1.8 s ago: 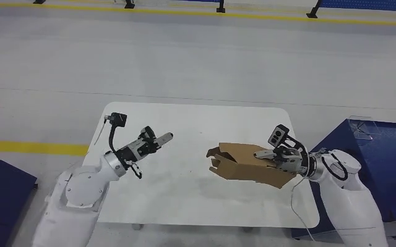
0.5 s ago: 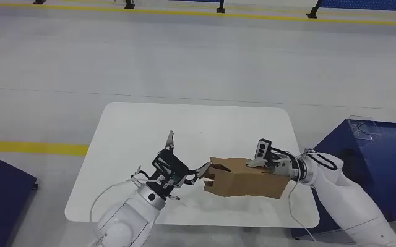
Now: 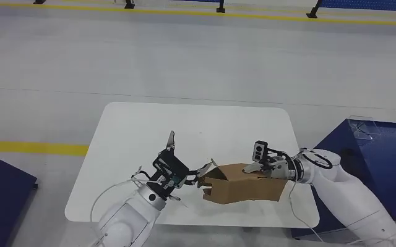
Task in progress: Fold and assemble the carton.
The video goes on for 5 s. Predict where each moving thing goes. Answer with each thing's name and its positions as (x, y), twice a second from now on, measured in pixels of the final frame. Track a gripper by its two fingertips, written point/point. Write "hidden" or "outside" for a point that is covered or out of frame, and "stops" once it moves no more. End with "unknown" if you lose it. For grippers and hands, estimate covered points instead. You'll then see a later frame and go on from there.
brown cardboard carton: (243, 183) (246, 180) (249, 147) (249, 162) (250, 171) (252, 166) (254, 158) (252, 156) (248, 161) (246, 165) (246, 165)
robot's left gripper: (174, 131)/(213, 165) (167, 126)/(209, 156) (180, 146)/(206, 167) (194, 147)/(221, 163) (201, 152)/(230, 168) (201, 147)/(229, 163) (182, 140)/(206, 156) (191, 145)/(215, 154) (203, 153)/(231, 163) stops
robot's right gripper: (242, 171)/(242, 171) (246, 169)/(246, 170) (255, 141)/(255, 141) (257, 161)/(256, 161) (258, 168)/(257, 168) (263, 160)/(263, 160) (271, 146)/(270, 146) (260, 153)/(260, 153) (256, 161)/(256, 161) stops

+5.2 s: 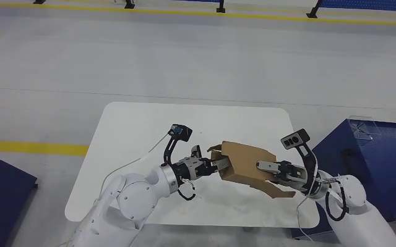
brown cardboard carton: (246, 165) (246, 165) (251, 160) (257, 152) (255, 154) (251, 157) (250, 162) (246, 161) (241, 152) (237, 158) (239, 159)
robot's left gripper: (203, 152)/(232, 161) (203, 152)/(232, 161) (201, 139)/(229, 150) (170, 115)/(191, 127) (184, 134)/(202, 141) (196, 139)/(220, 148) (201, 140)/(227, 151) (200, 141)/(227, 150) (189, 131)/(215, 141) (194, 132)/(225, 142) (200, 133)/(231, 147)
robot's right gripper: (256, 164)/(255, 164) (256, 164)/(255, 164) (257, 159)/(257, 159) (273, 149)/(273, 149) (280, 141)/(280, 142) (268, 151)/(268, 151) (264, 157)/(263, 157) (263, 157)/(263, 157) (253, 155)/(253, 155) (248, 160)/(247, 160) (252, 160)/(251, 160)

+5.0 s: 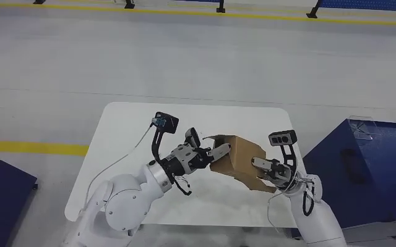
brown cardboard carton: (239, 159) (241, 165) (243, 171) (244, 177) (244, 178) (246, 175) (248, 168) (239, 154) (222, 154) (215, 168) (206, 165)
robot's left gripper: (200, 133)/(231, 147) (171, 123)/(197, 136) (178, 129)/(211, 149) (197, 145)/(227, 170) (203, 150)/(233, 173) (183, 139)/(215, 159) (154, 130)/(182, 149) stops
robot's right gripper: (252, 160)/(251, 160) (256, 153)/(255, 154) (251, 162)/(250, 163) (252, 163)/(251, 164) (251, 167)/(251, 168) (256, 159)/(255, 159) (256, 159)/(255, 159) (240, 126)/(240, 127) (227, 152)/(227, 152) (225, 171)/(225, 171) (233, 146)/(207, 150)

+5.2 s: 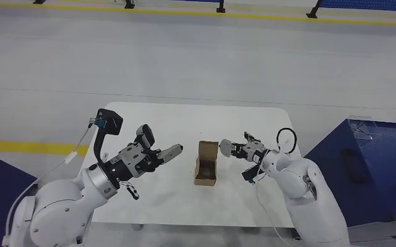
robot's left gripper: (154, 130)/(182, 149) (154, 130)/(182, 149) (154, 130)/(182, 149) (154, 130)/(182, 149) (156, 134)/(186, 149) (160, 138)/(194, 148) (157, 149)/(192, 159) (163, 153)/(196, 163) (169, 154)/(200, 164) (172, 156)/(203, 166) (173, 155)/(204, 164)
robot's right gripper: (246, 133)/(220, 146) (278, 113)/(243, 137) (287, 114)/(249, 138) (287, 114)/(249, 138) (272, 122)/(245, 152) (272, 124)/(256, 156) (257, 136)/(263, 165) (252, 145)/(269, 170) (240, 155)/(266, 171) (223, 163)/(250, 174) (214, 164)/(242, 173)

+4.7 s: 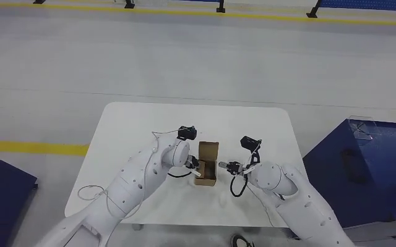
brown cardboard carton: (206, 166) (207, 166) (206, 166) (205, 166) (205, 166) (205, 166) (205, 166) (209, 166) (211, 161) (206, 151) (200, 158)
robot's left gripper: (172, 157)/(203, 167) (173, 155)/(204, 165) (172, 156)/(203, 166) (174, 149)/(205, 159) (176, 132)/(209, 146) (197, 134)/(217, 159) (196, 138)/(211, 160) (202, 146)/(209, 154) (207, 147)/(207, 147) (199, 136)/(199, 136) (190, 149)/(196, 150)
robot's right gripper: (218, 163)/(246, 173) (211, 165)/(240, 173) (207, 165)/(237, 173) (209, 164)/(237, 173) (225, 158)/(248, 172) (229, 153)/(247, 172) (229, 153)/(247, 172) (229, 153)/(247, 172) (229, 153)/(247, 172) (231, 150)/(247, 169) (225, 153)/(243, 171)

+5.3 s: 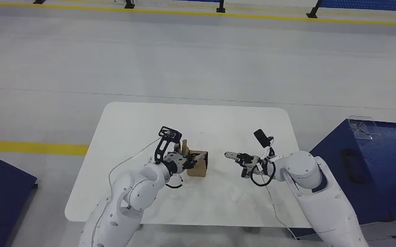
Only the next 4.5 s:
robot's left gripper: (182, 146)/(206, 156) (170, 139)/(197, 166) (142, 133)/(173, 147) (161, 130)/(189, 147) (169, 133)/(195, 151) (171, 133)/(196, 152) (174, 135)/(198, 156) stops
robot's right gripper: (225, 153)/(243, 171) (226, 150)/(243, 169) (225, 138)/(239, 160) (219, 147)/(235, 160) (217, 158)/(218, 159) (212, 160)/(212, 160) (210, 158)/(210, 158) (218, 145)/(223, 152) (212, 152)/(220, 160) (207, 152)/(216, 159)

